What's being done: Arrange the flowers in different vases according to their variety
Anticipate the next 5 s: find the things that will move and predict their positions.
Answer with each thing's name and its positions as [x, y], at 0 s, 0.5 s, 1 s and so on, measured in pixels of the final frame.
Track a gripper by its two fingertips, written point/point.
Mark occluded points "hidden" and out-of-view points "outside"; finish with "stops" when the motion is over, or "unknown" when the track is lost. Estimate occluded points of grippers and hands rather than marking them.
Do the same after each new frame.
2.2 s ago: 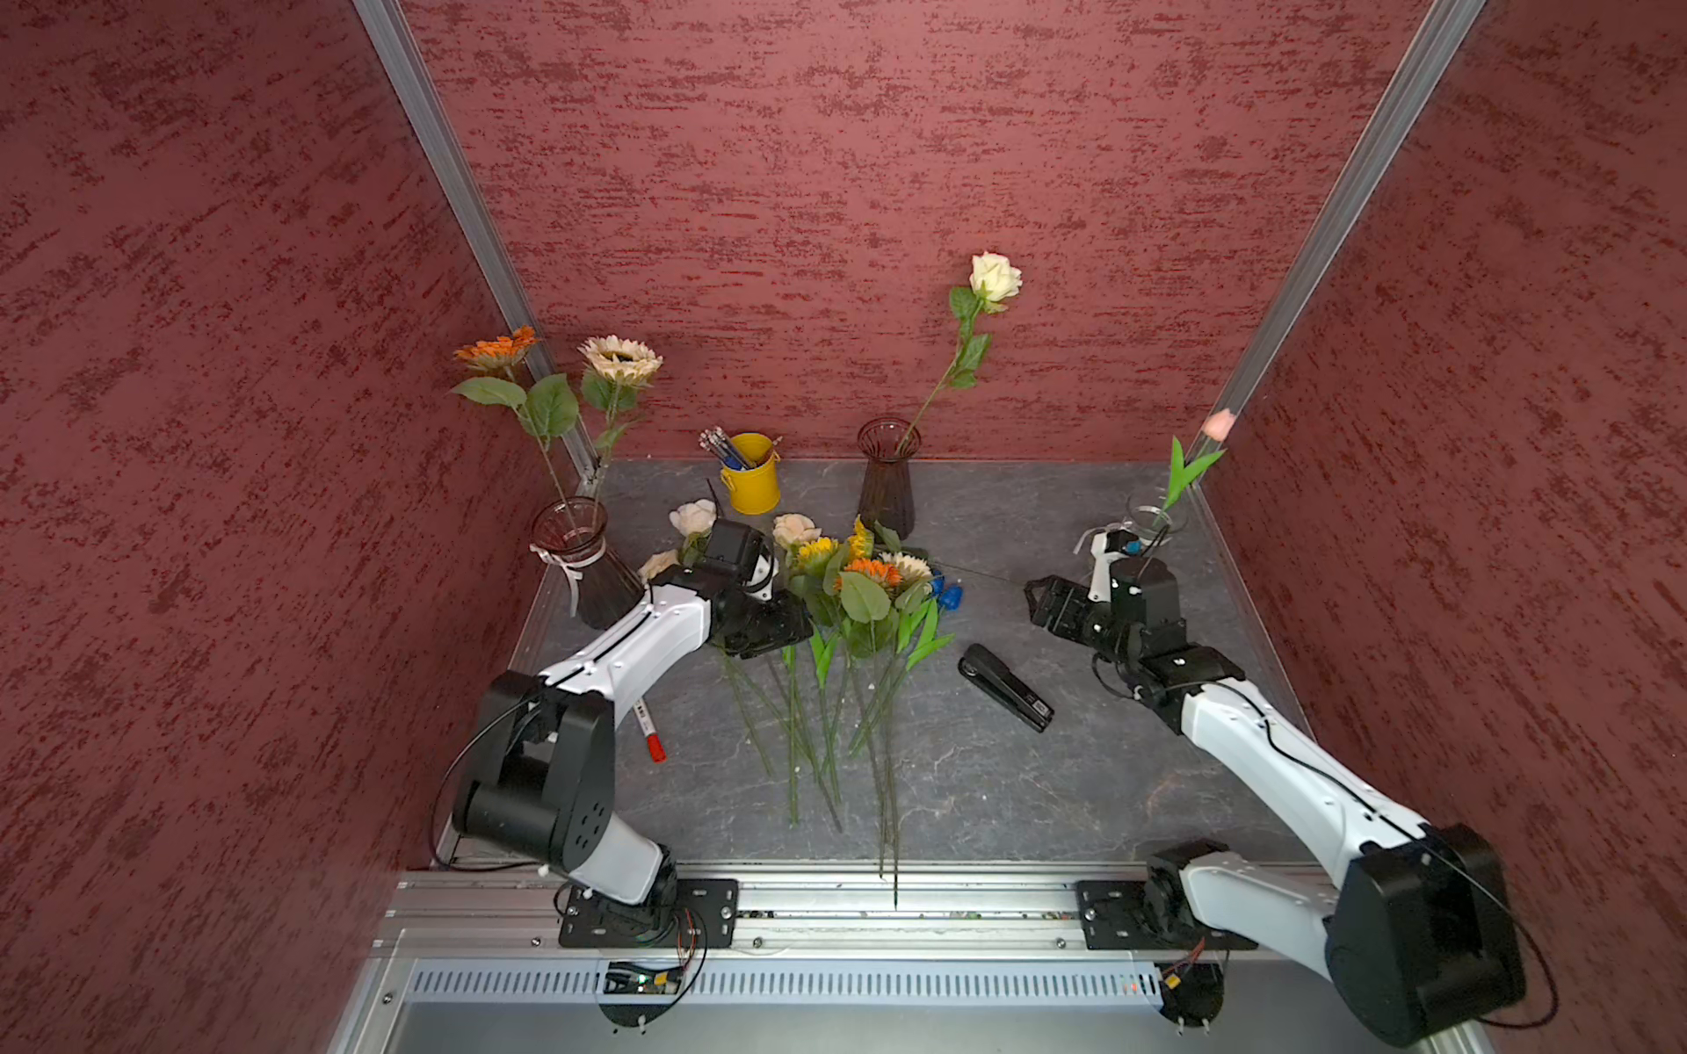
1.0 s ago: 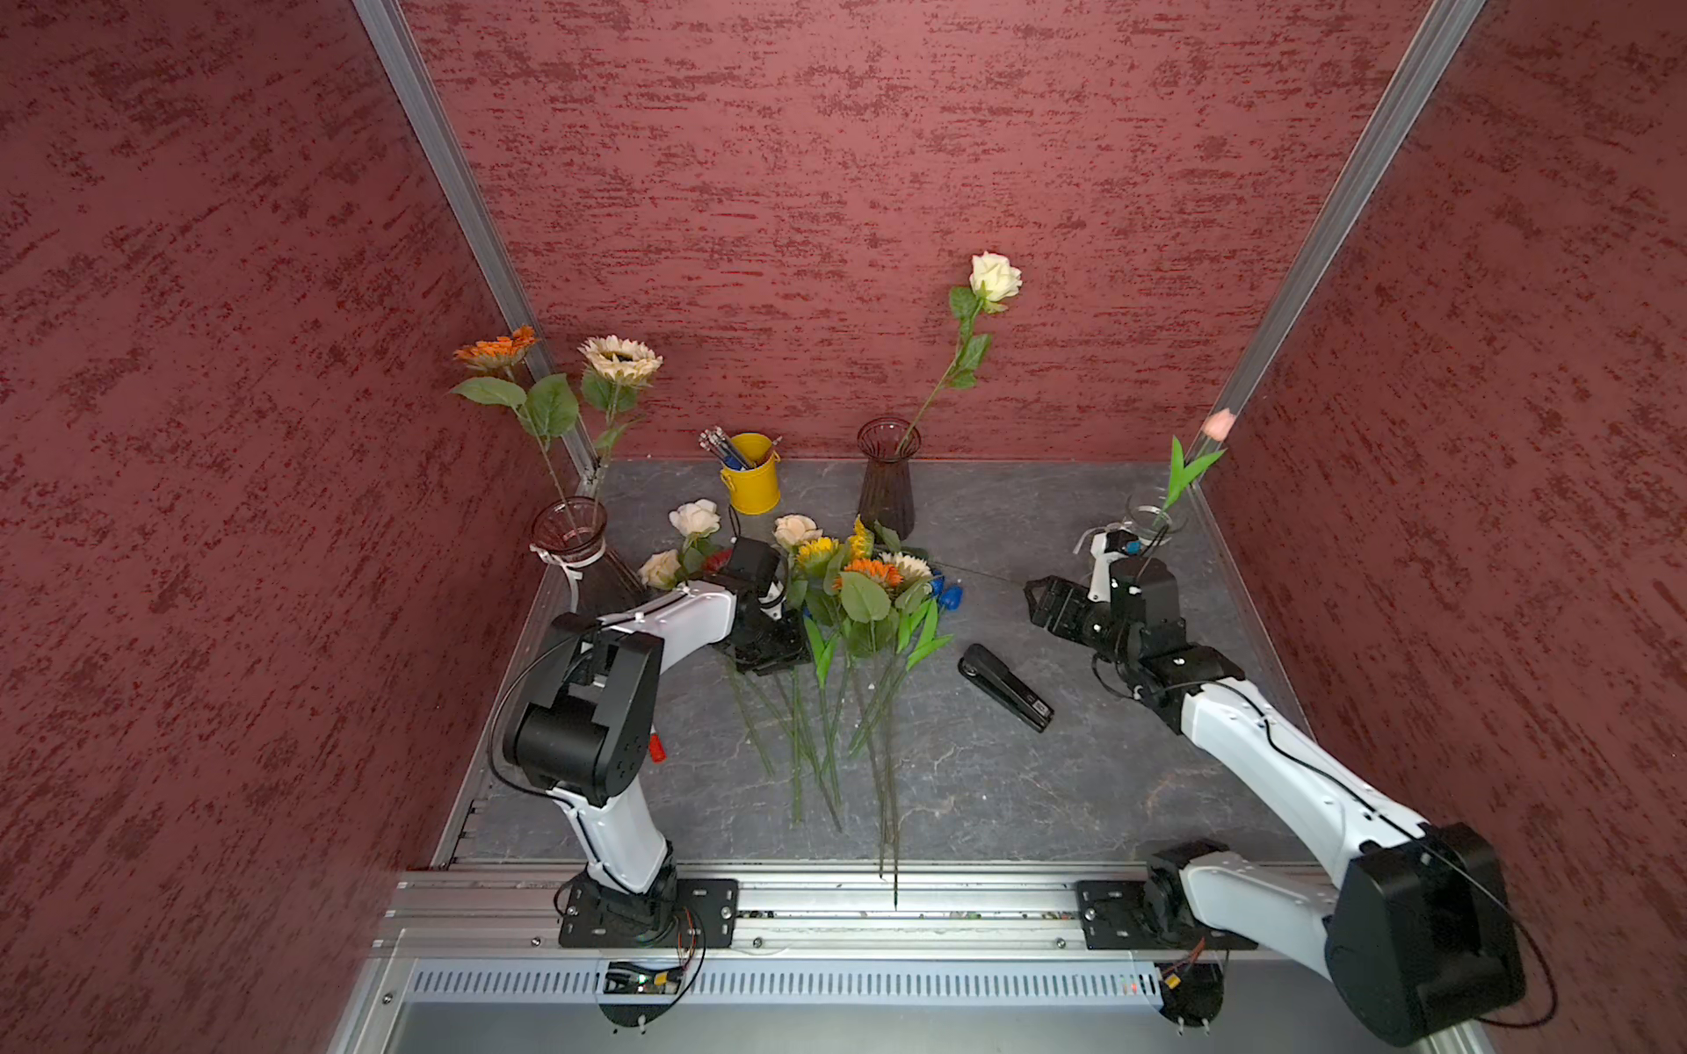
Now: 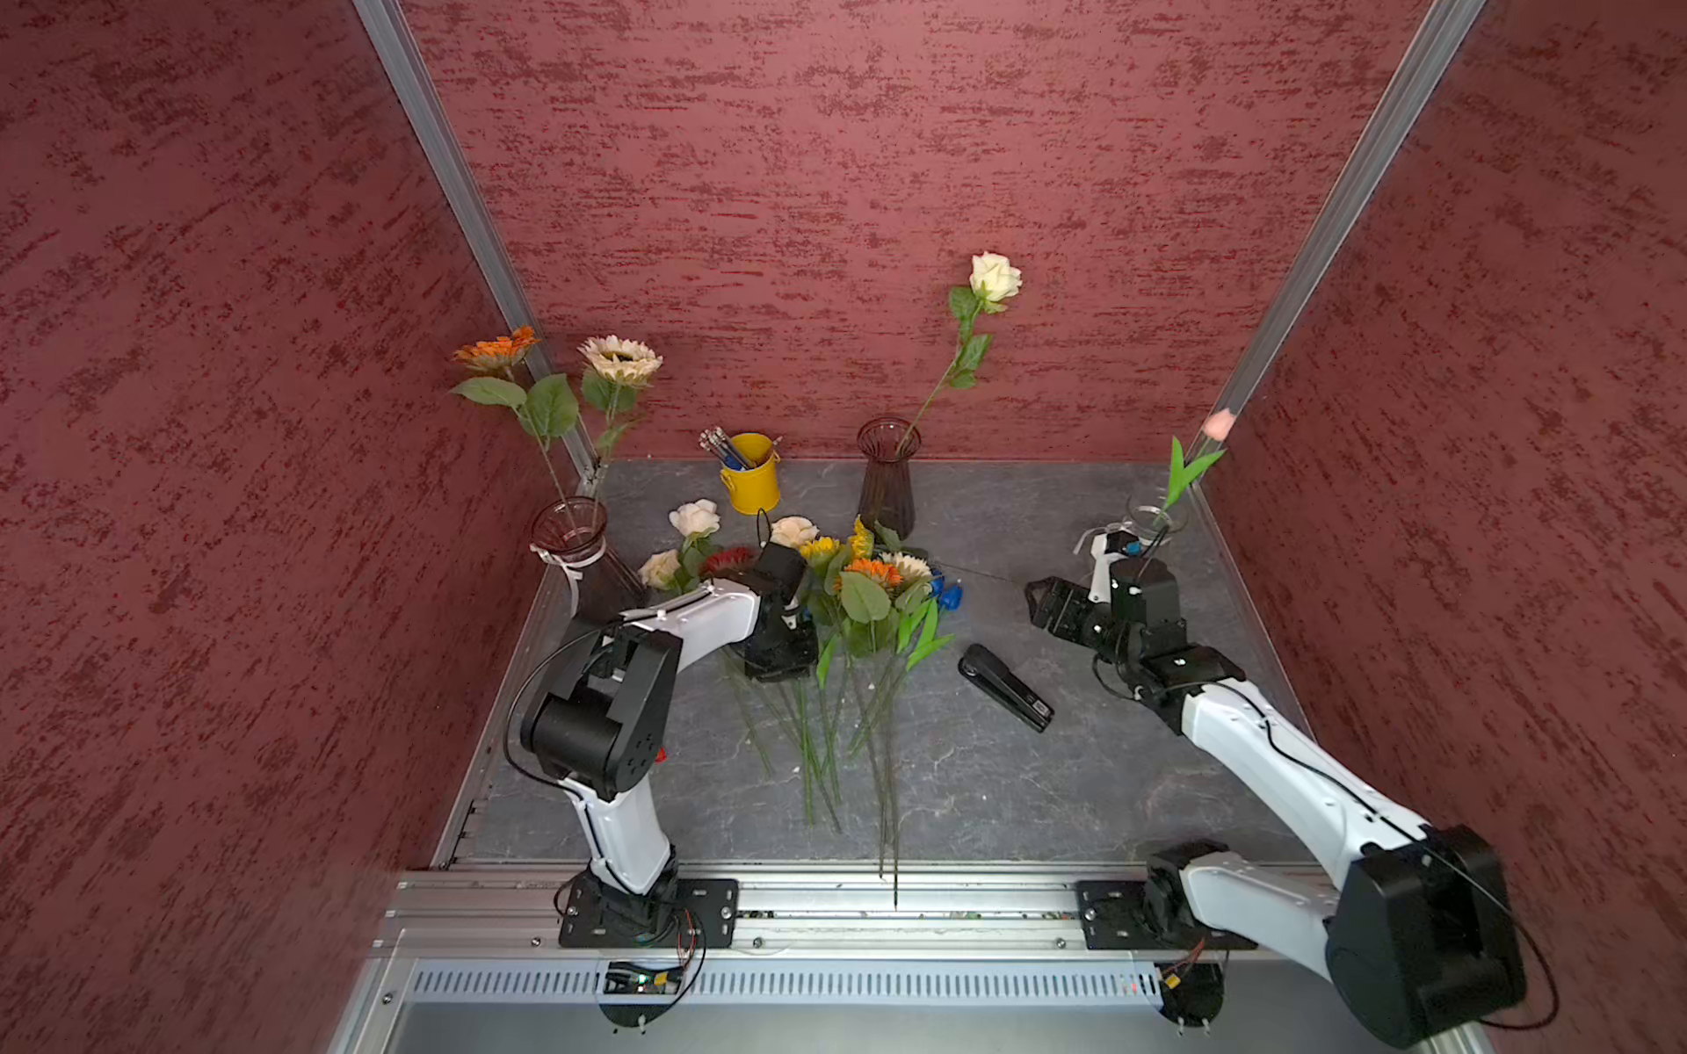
pale pink rose: [796, 646] [791, 586] [796, 401] [791, 188] [863, 311] [855, 365] stops
yellow sunflower: [925, 559] [925, 559] [925, 559] [925, 559] [925, 559] [925, 559] [925, 559] [925, 559] [925, 559] [933, 547] [950, 524]
robot's left gripper: [798, 676]/[807, 674] [791, 624]/[793, 624] [794, 495]/[797, 495] [814, 275]/[816, 275] [870, 338]/[875, 338] [852, 440]/[915, 446] [801, 555]/[864, 554] [754, 627]/[819, 618] [742, 641]/[808, 629] stops
robot's right gripper: [1026, 588]/[1071, 604] [1027, 588]/[1072, 603] [1029, 588]/[1073, 604] [1030, 592]/[1075, 608] [1031, 587]/[1078, 603] [1014, 583]/[1064, 592] [980, 579]/[1027, 570] [961, 584]/[1000, 559] [968, 583]/[989, 568] [981, 588]/[983, 587] [993, 569]/[995, 567]

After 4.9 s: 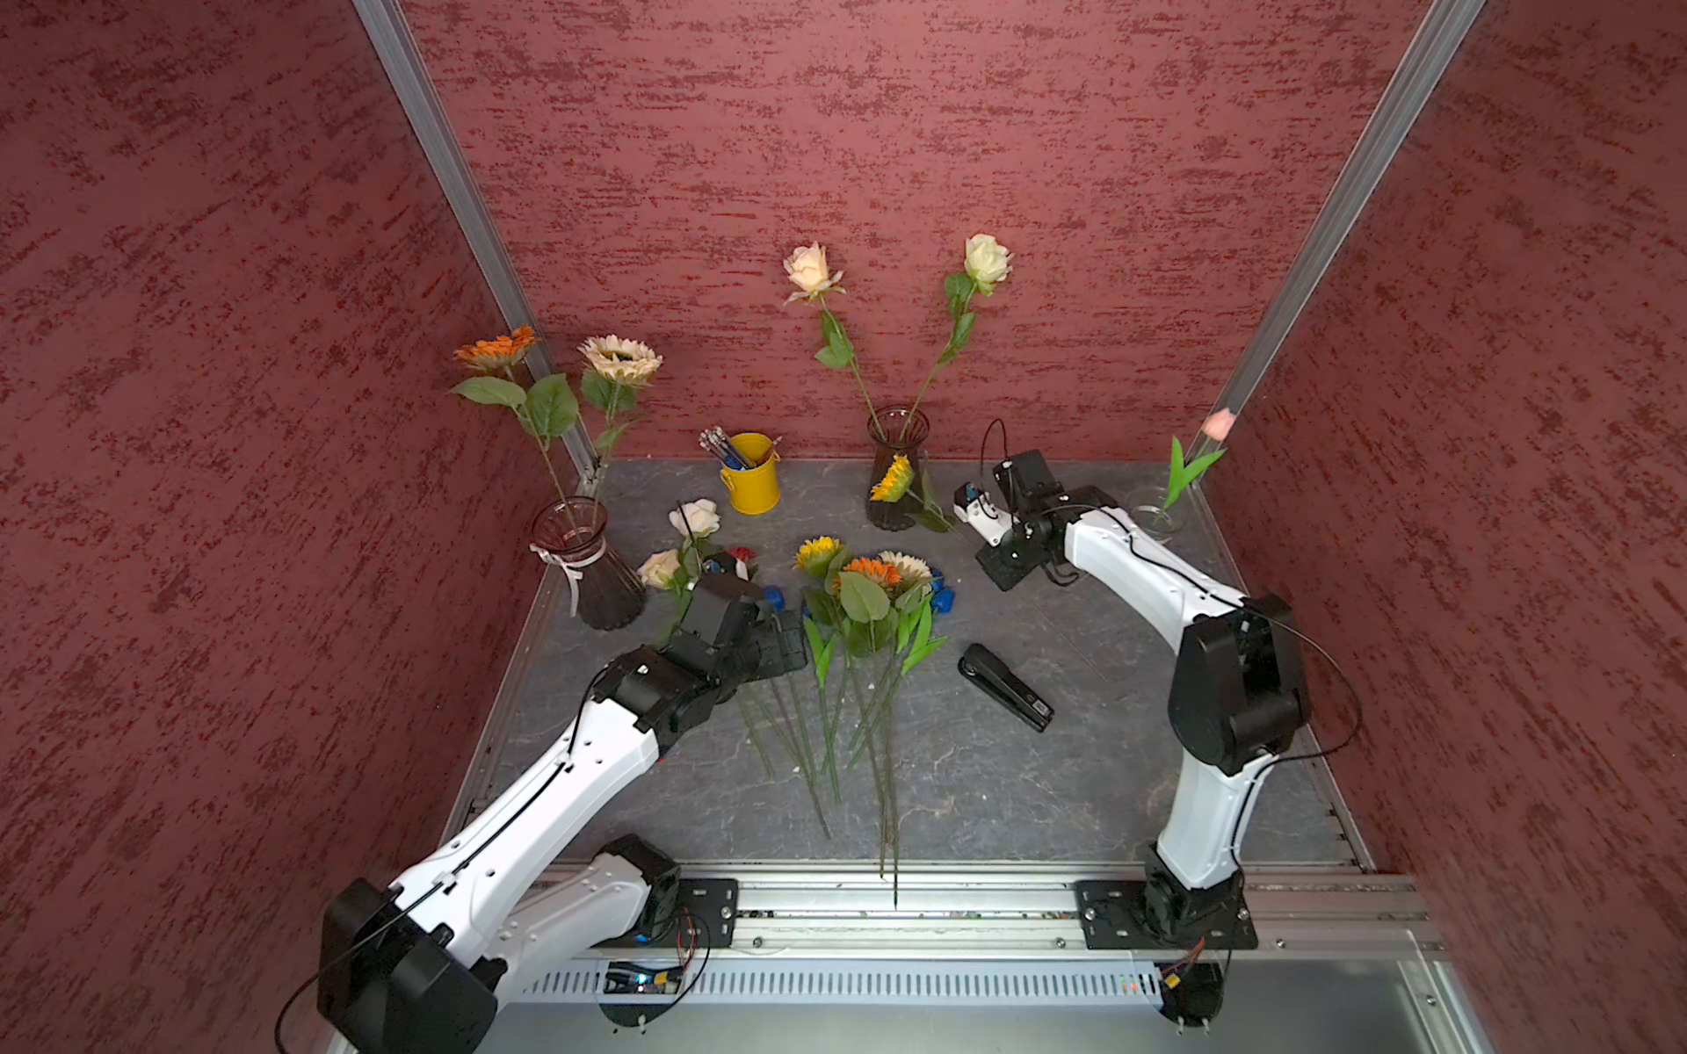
yellow sunflower: [949, 522] [961, 443] [912, 366] [839, 359] [825, 417] [819, 422] [814, 430] [693, 397] [505, 337] [407, 298] [402, 298]
robot's left gripper: [736, 642]/[801, 629] [735, 656]/[799, 642] [739, 711]/[800, 691] [752, 596]/[812, 589] [803, 511]/[848, 510] [805, 498]/[845, 496] [832, 494]/[847, 493] [828, 492]/[831, 492] [559, 419]/[563, 419] [445, 366]/[449, 365] [424, 342]/[428, 341]
robot's right gripper: [994, 567]/[996, 566] [1005, 517]/[1008, 515] [903, 403]/[906, 402] [850, 478]/[852, 477] [846, 516]/[847, 515] [841, 525]/[843, 524] [839, 536]/[840, 534] [834, 542]/[853, 528] [861, 552]/[884, 535] [887, 540]/[910, 527] [878, 493]/[899, 489]

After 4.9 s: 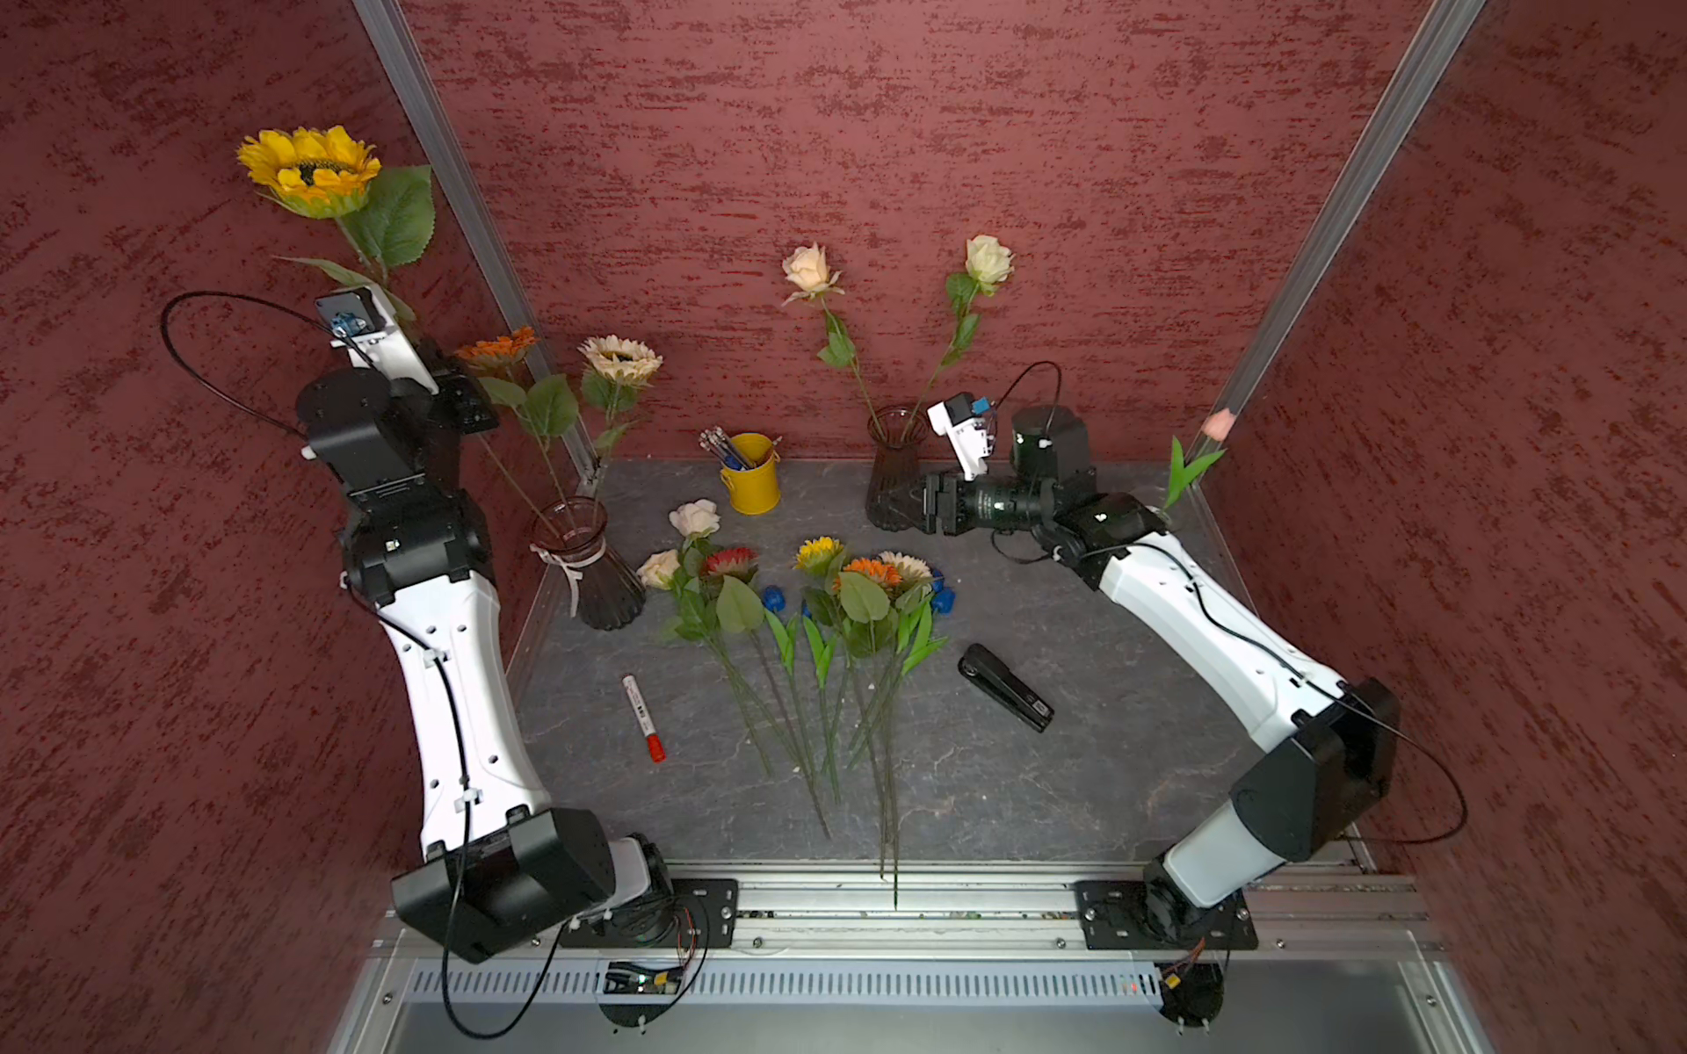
yellow sunflower: [390, 287] [451, 343] [561, 434] stops
orange sunflower: [873, 672] [873, 672] [873, 672] [872, 672] [869, 672] [866, 672] [861, 648] [855, 609] [852, 580] [761, 473] [596, 361]
robot's left gripper: [425, 343]/[429, 342] [468, 387]/[480, 384] [551, 480]/[616, 455] [610, 551]/[678, 529] [683, 610]/[746, 591] [696, 624]/[758, 603] [745, 634]/[800, 617] [810, 635]/[848, 626] [846, 634]/[863, 630] [811, 559]/[813, 559] [575, 414]/[578, 414]
robot's right gripper: [879, 498]/[901, 493] [875, 486]/[897, 485] [880, 537]/[909, 535] [879, 632]/[903, 631] [865, 653]/[886, 654] [864, 661]/[871, 661] [865, 638]/[867, 638] [855, 608]/[856, 608] [841, 581]/[844, 581] [850, 566]/[879, 566] [887, 577]/[919, 575]

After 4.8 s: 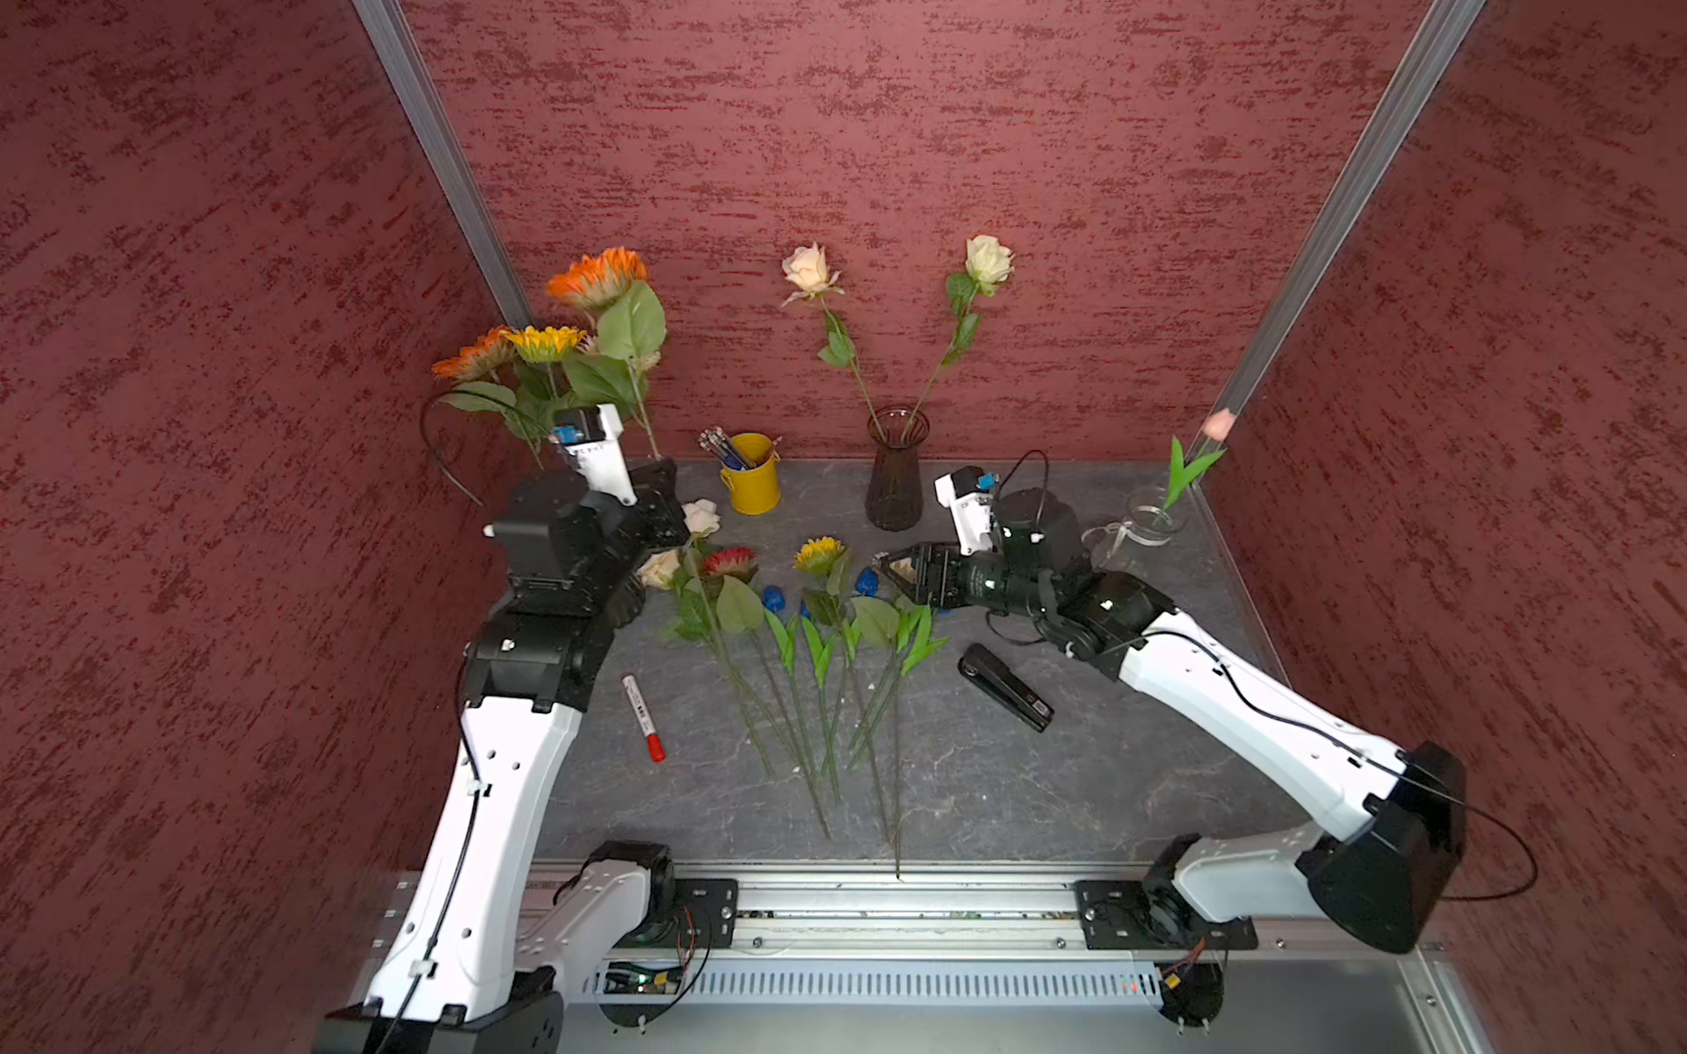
orange sunflower: [630, 379] [558, 340] [486, 300] [509, 393] [548, 439] stops
robot's left gripper: [669, 464]/[672, 464] [535, 377]/[538, 377] [482, 332]/[485, 332] [526, 421]/[536, 419] [561, 443]/[645, 427] [676, 577]/[751, 566] [677, 636]/[746, 611] [668, 661]/[735, 632] stops
robot's right gripper: [882, 563]/[914, 561] [891, 582]/[924, 583] [883, 578]/[915, 582] [883, 575]/[915, 582] [901, 596]/[933, 599] [895, 619]/[925, 620] [809, 689]/[835, 683] [817, 699]/[840, 692] [810, 704]/[830, 697] [817, 700]/[819, 699] [825, 687]/[827, 686]

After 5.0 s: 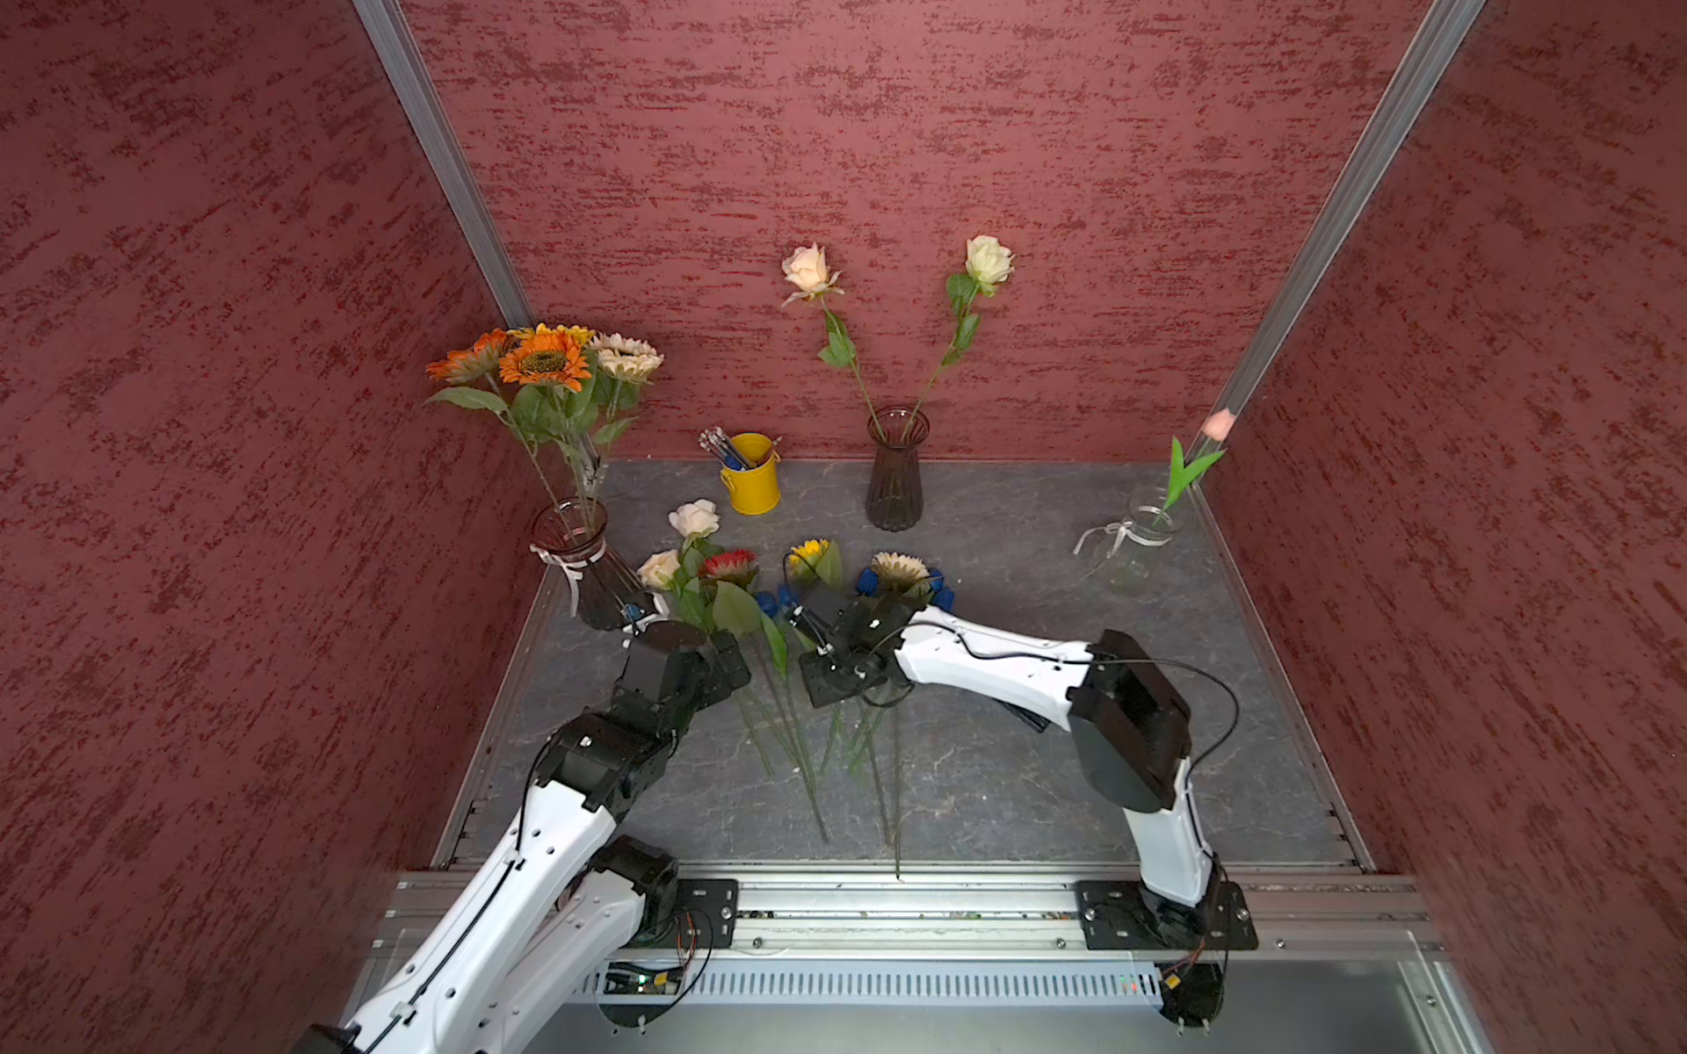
blue tulip: [814, 661] [947, 566] [1080, 471] [1170, 419] [1192, 401] [1199, 409] [1155, 472] [1139, 485] stops
peach rose: [709, 640] [709, 640] [709, 640] [709, 640] [709, 640] [709, 640] [709, 640] [711, 640] [716, 638] [725, 623] [772, 586]
robot's left gripper: [667, 669]/[733, 640] [688, 692]/[744, 659] [719, 694]/[735, 681] [729, 679]/[744, 668] [729, 679]/[744, 668] [727, 677]/[743, 665] [724, 681]/[740, 669] [729, 682]/[740, 674] [737, 676]/[744, 671] [741, 662]/[743, 660] [779, 644]/[781, 644]
robot's right gripper: [826, 680]/[829, 679] [974, 530]/[976, 530] [1096, 483]/[1098, 483] [1159, 462]/[1162, 462] [1189, 423]/[1192, 424] [1192, 439]/[1195, 439] [1207, 442]/[1266, 454] [1196, 485]/[1255, 497] [1193, 492]/[1250, 503] [1165, 504]/[1219, 513] [1008, 549]/[1047, 547]

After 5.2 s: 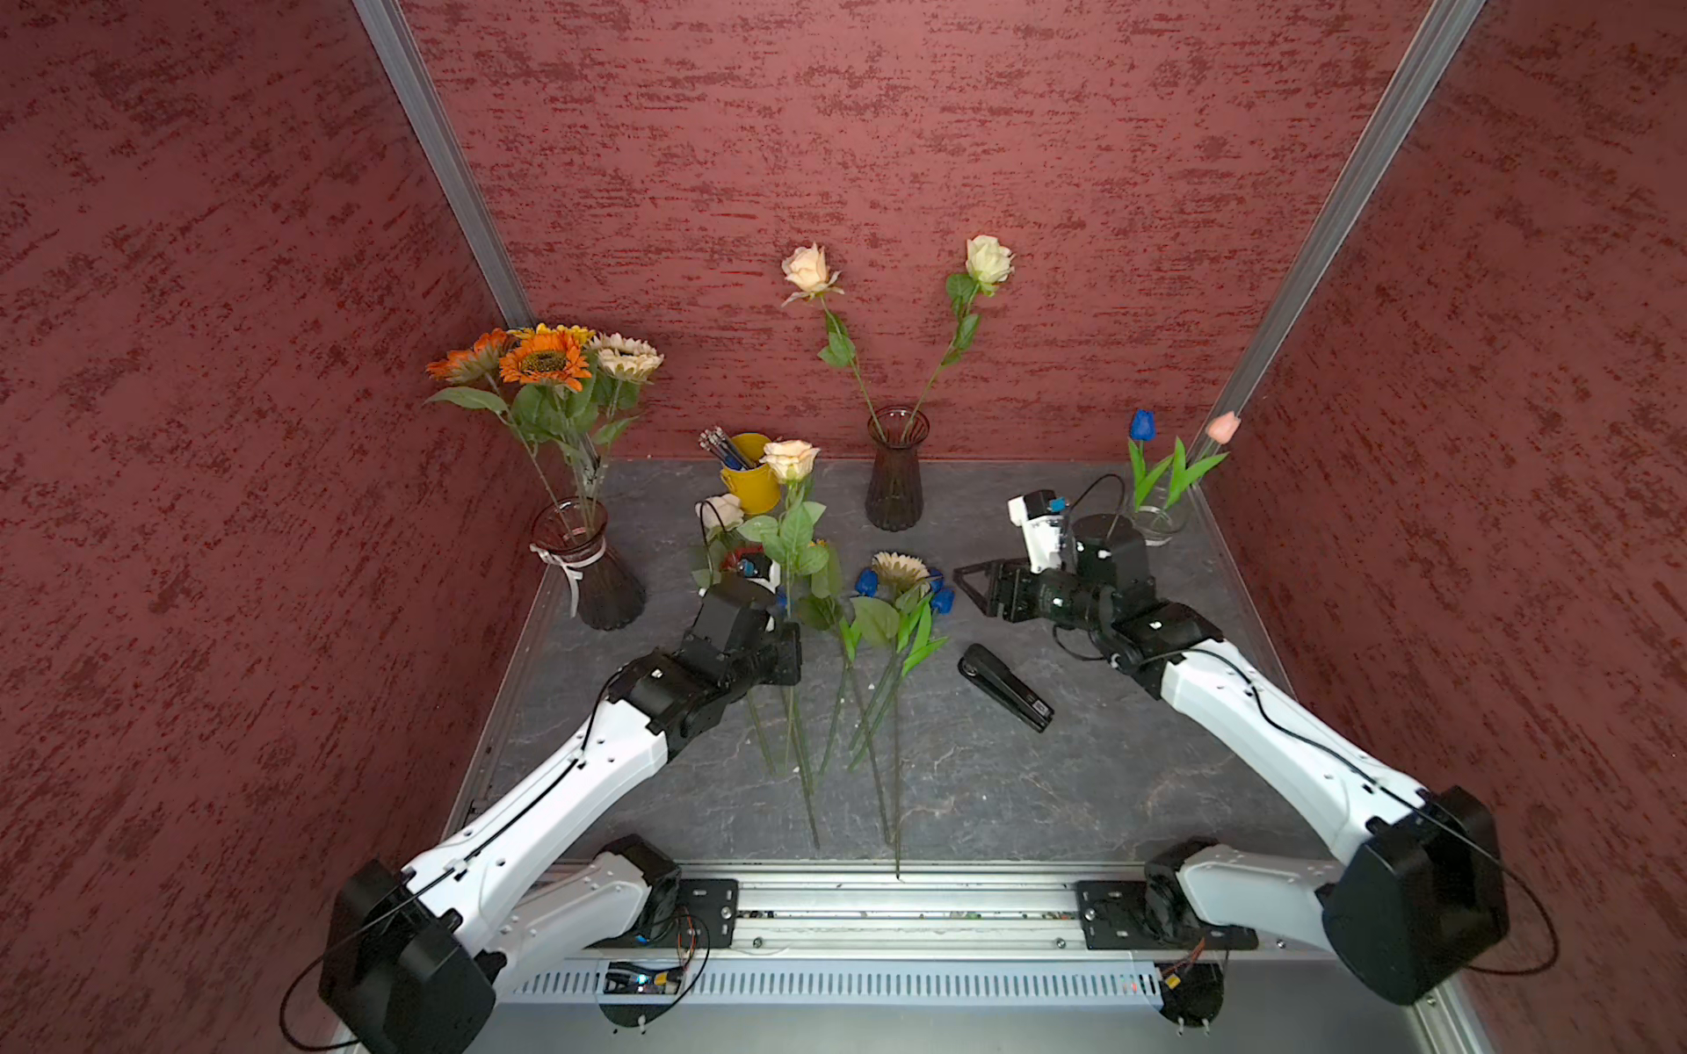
peach rose: [791, 572] [832, 561] [844, 539] [835, 386] [865, 224] [881, 284] [890, 376] stops
cream sunflower: [896, 675] [896, 675] [896, 675] [896, 675] [896, 675] [896, 675] [896, 675] [896, 675] [896, 675] [894, 677] [881, 634]
robot's left gripper: [790, 635]/[792, 635] [829, 622]/[832, 623] [841, 620]/[843, 620] [834, 464]/[837, 464] [877, 304]/[880, 305] [893, 361]/[905, 363] [853, 428]/[906, 435] [806, 512]/[861, 516] [798, 571]/[853, 573] [806, 598]/[860, 596] [818, 614]/[869, 612]
robot's right gripper: [952, 576]/[984, 572] [850, 612]/[868, 608] [836, 598]/[851, 595] [895, 580]/[926, 573] [908, 614]/[943, 609] [924, 616]/[960, 610] [910, 631]/[947, 629] [882, 669]/[908, 669] [873, 692]/[897, 692] [893, 713]/[896, 713] [895, 696]/[896, 696]

